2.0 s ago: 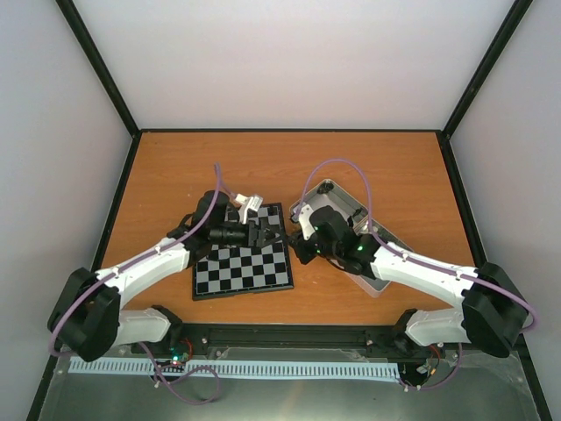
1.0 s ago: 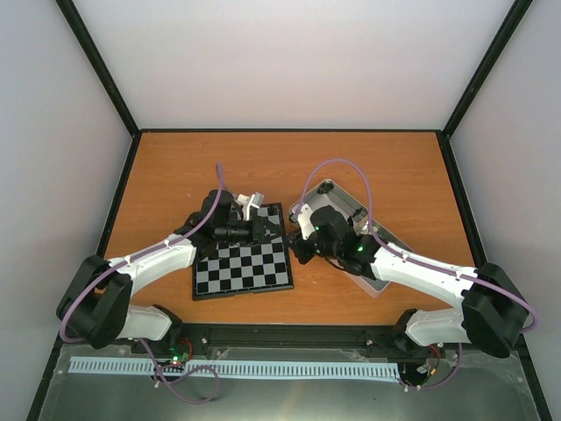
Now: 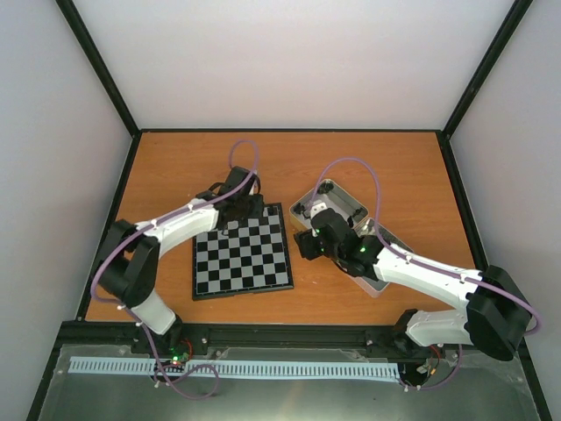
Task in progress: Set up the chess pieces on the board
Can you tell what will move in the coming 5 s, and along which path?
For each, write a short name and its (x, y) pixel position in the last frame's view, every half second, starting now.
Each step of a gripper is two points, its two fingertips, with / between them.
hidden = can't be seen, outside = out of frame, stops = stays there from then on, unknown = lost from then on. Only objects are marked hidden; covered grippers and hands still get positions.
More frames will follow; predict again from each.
left gripper: (258, 213)/(253, 217) (257, 213)/(253, 216) (256, 213)/(251, 216) (256, 213)/(249, 216) (258, 207)/(249, 210) (248, 203)/(239, 210) (235, 188)/(228, 209) (232, 182)/(225, 208) (232, 182)/(226, 208) (233, 182)/(227, 208) (237, 184)/(231, 209)
right gripper: (295, 235)/(300, 251) (296, 236)/(301, 251) (296, 236)/(302, 252) (296, 236)/(302, 252) (301, 231)/(306, 249) (316, 223)/(321, 236) (319, 221)/(325, 234) (317, 222)/(323, 234) (316, 222)/(321, 230) (316, 220)/(319, 225) (317, 221)/(320, 225)

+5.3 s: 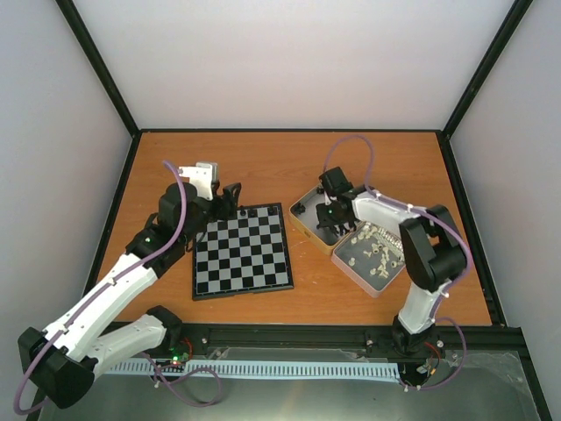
black chess piece: (319, 224) (306, 205) (291, 207) (288, 208) (287, 208) hidden hidden hidden hidden hidden hidden
left gripper: (240, 185)/(234, 210) (273, 196)/(265, 210) (290, 202)/(284, 209) (290, 205)/(287, 209) (278, 208)/(275, 211) (238, 220)/(234, 223) stops
right gripper: (317, 222)/(321, 225) (305, 203)/(307, 207) (291, 207)/(292, 211) (290, 208)/(289, 214) (291, 208)/(289, 218) (293, 213)/(301, 226) stops

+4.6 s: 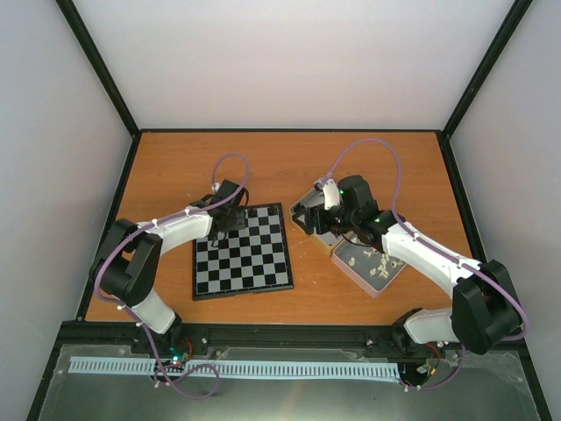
left gripper: (239, 225)/(235, 227) (235, 221)/(231, 224) (225, 220)/(220, 222) (215, 219)/(210, 221) (214, 218)/(209, 221) (214, 216)/(207, 220) (205, 198)/(196, 204) (206, 193)/(200, 205) (207, 189)/(204, 206) stops
right gripper: (293, 213)/(302, 226) (293, 213)/(302, 226) (293, 214)/(302, 227) (293, 214)/(302, 227) (293, 214)/(302, 228) (295, 213)/(303, 226) (309, 200)/(312, 214) (313, 197)/(319, 207) (317, 195)/(325, 201) stops

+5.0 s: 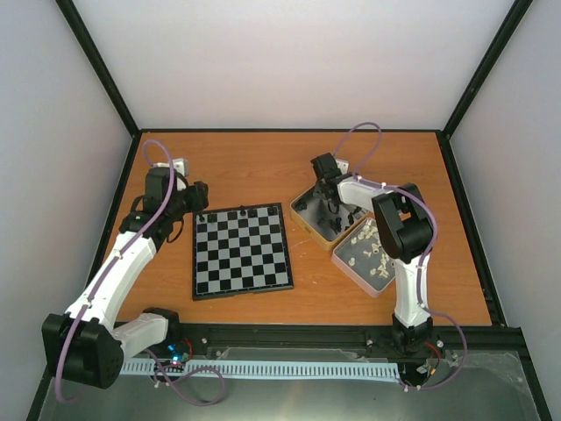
black chess pawn: (321, 221) (321, 221) (320, 221) hidden hidden (330, 203) (326, 204) (316, 206) (311, 208) stops
left gripper: (208, 189)/(205, 206) (208, 189)/(205, 206) (208, 189)/(206, 206) (209, 189)/(206, 206) (228, 192)/(224, 208) (267, 200)/(261, 211) (297, 203)/(292, 211) (309, 205)/(306, 212) (313, 208)/(311, 212) stops
right gripper: (317, 192)/(325, 198) (316, 203)/(325, 208) (316, 214)/(323, 219) (314, 215)/(319, 218) (315, 205)/(319, 209) (325, 200)/(327, 204) (326, 201)/(327, 205) (317, 205)/(318, 208) (312, 207)/(314, 210) (313, 206)/(314, 211) (315, 205)/(315, 218)

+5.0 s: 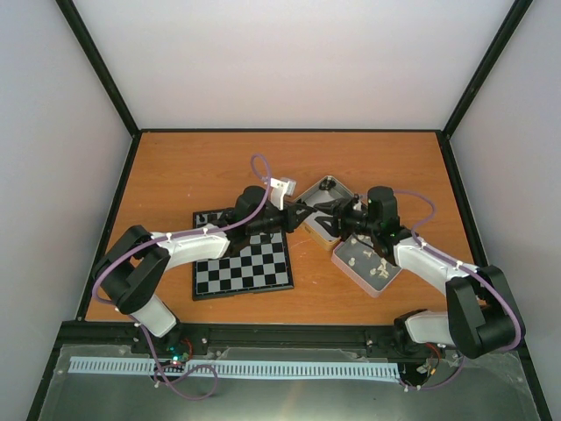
black chess pawn: (312, 209) hidden hidden hidden hidden (202, 228) (202, 228) (202, 228) (202, 228) hidden hidden
black chess pawn: hidden hidden hidden hidden hidden (337, 225) (337, 225) (337, 225) (335, 223) (326, 215) (306, 215)
left gripper: (313, 209)/(311, 211) (262, 228)/(259, 231) (215, 237)/(211, 241) (209, 230)/(205, 234) (207, 227)/(202, 231) (206, 222)/(202, 229) (204, 210)/(201, 219) (204, 198)/(202, 211) (208, 196)/(205, 211) (235, 202)/(229, 216) (277, 217)/(271, 227)
right gripper: (315, 205)/(316, 218) (318, 210)/(324, 225) (320, 212)/(329, 230) (321, 212)/(329, 230) (321, 212)/(330, 230) (324, 208)/(334, 224) (331, 205)/(339, 216) (331, 220)/(339, 225) (331, 221)/(337, 224) (324, 211)/(328, 215) (305, 211)/(307, 215)

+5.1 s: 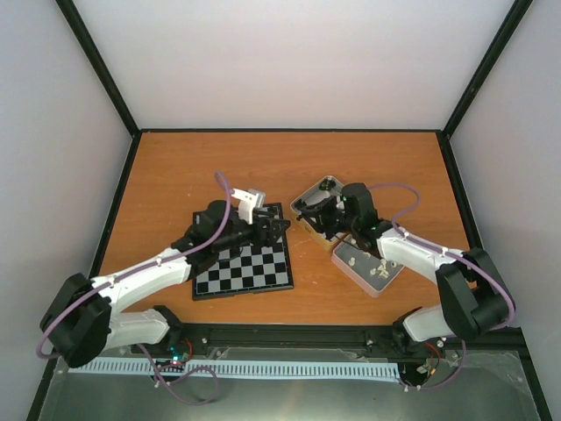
black chess pawn: (299, 217) (292, 211) (289, 211) (289, 211) (287, 210) hidden hidden hidden hidden hidden (243, 223)
left gripper: (290, 222)/(284, 231) (293, 215)/(288, 222) (291, 211)/(288, 217) (290, 211)/(288, 215) (288, 210)/(286, 213) (263, 219)/(260, 222) (246, 234)/(242, 237) (242, 235)/(237, 238) (243, 235)/(238, 237) (245, 241)/(240, 243) (245, 220)/(238, 222)
right gripper: (299, 212)/(301, 217) (293, 206)/(294, 211) (290, 207)/(292, 211) (289, 207)/(290, 212) (288, 203)/(291, 220) (293, 206)/(303, 225) (301, 207)/(312, 225) stops

